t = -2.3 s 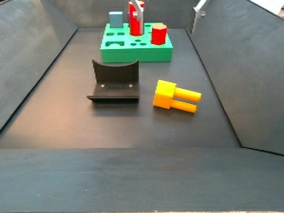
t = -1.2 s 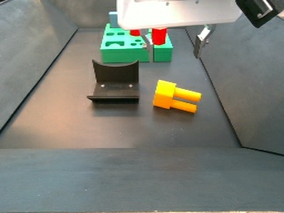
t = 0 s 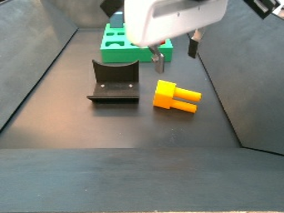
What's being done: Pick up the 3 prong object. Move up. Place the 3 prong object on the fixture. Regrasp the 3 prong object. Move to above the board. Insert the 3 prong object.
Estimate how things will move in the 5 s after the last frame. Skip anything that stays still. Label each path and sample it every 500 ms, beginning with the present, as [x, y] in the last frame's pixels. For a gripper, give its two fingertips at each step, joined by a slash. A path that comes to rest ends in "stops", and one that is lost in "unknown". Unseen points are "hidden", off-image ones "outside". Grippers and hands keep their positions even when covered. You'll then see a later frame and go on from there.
yellow three-prong object: [175, 96] [175, 96] [174, 96] [174, 96] [174, 97] [174, 97] [175, 96] [177, 95] [178, 92] [180, 77] [182, 60]
gripper: [161, 71]/[189, 58] [165, 84]/[183, 67] [158, 91]/[173, 73] [157, 98]/[170, 79] [158, 99]/[171, 81] [160, 105]/[172, 86] [163, 100]/[169, 91] [165, 100]/[171, 92] [166, 99]/[172, 90] [167, 85]/[173, 77] [167, 71]/[174, 63]

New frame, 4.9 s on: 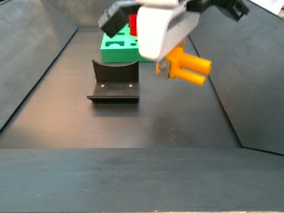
yellow three-prong object: [181, 64] [186, 44] [185, 30] [169, 27] [147, 29] [134, 25] [120, 22] [113, 24] [113, 28] [113, 56] [113, 71]
gripper: [167, 74]/[173, 66] [170, 57]/[176, 50] [173, 35]/[180, 29] [153, 38]/[165, 33] [135, 38]/[151, 36] [130, 37]/[147, 37] [113, 23]/[130, 24] [104, 20]/[122, 21] [105, 23]/[122, 24] [107, 54]/[122, 54] [107, 67]/[121, 67]

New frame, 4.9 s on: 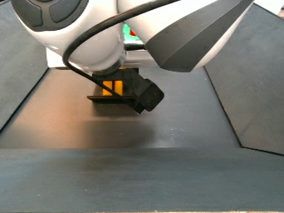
gripper: [107, 68]/[121, 67] [107, 68]/[121, 68] [96, 57]/[128, 56] [91, 31]/[127, 31] [93, 6]/[129, 5] [93, 7]/[130, 5] [93, 9]/[130, 6] [94, 8]/[132, 6] [95, 7]/[134, 6] [99, 6]/[139, 4] [100, 6]/[140, 3]

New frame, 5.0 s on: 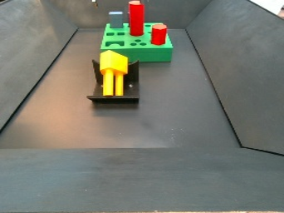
yellow three-prong object: [114, 72] [114, 72] [114, 72] [114, 72] [114, 72] [114, 72] [114, 72] [114, 72] [114, 72] [115, 72] [120, 63]
gripper: [100, 6]/[140, 3] [99, 5]/[140, 3] [98, 5]/[139, 3] [98, 5]/[138, 3] [98, 5]/[138, 3] [98, 5]/[138, 3] [99, 24]/[137, 22] [101, 49]/[136, 46] [102, 68]/[135, 65] [102, 73]/[134, 71] [115, 66]/[129, 64]

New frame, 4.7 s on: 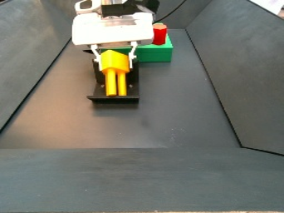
yellow three-prong object: [115, 72] [123, 57] [130, 39] [137, 17] [142, 2] [143, 0] hidden hidden hidden hidden [148, 1]
gripper: [111, 72]/[125, 71] [117, 60]/[133, 58] [124, 41]/[141, 39] [130, 17]/[149, 15] outside outside outside outside outside outside outside

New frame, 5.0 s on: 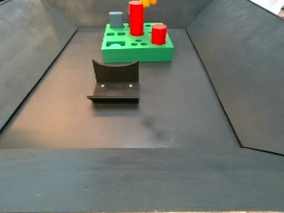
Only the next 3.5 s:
yellow three-prong object: [148, 1] [143, 1] [139, 4] [136, 15] [135, 21] [135, 24] [140, 27] [142, 32]
gripper: outside outside outside [135, 8]/[143, 10] [135, 17]/[142, 19] [135, 20]/[142, 23] [138, 22]/[147, 25] [140, 29]/[149, 32]

